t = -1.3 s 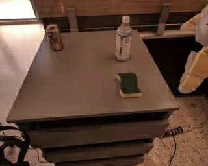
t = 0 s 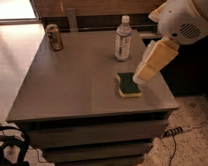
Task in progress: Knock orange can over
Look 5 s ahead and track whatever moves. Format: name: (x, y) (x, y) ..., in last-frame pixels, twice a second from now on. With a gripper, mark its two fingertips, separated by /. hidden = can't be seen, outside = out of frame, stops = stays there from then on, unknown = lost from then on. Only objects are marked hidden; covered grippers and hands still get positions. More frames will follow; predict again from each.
robot gripper: (137, 81)/(150, 17) (108, 73)/(126, 20) (79, 65)/(101, 23) (73, 59)/(96, 23) (67, 53)/(90, 23) (59, 50)/(81, 25) (51, 47)/(72, 27) (45, 45)/(65, 29) (44, 45)/(64, 29) (44, 45)/(63, 30) (45, 45)/(62, 31)

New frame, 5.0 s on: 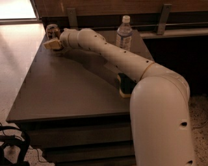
orange can: (55, 38) (54, 38) (53, 38) (53, 38) (55, 36) (61, 33) (67, 36) (70, 40) (70, 43) (65, 47) (62, 48)
robot gripper: (45, 45)/(62, 31) (47, 42)/(56, 34) (47, 41)/(54, 35) (47, 42)/(53, 36) (49, 39)/(55, 33) (55, 37)/(61, 31) (62, 41)/(67, 35) (65, 45)/(70, 39) (65, 49)/(70, 42) (62, 52)/(66, 45) (60, 54)/(64, 46)

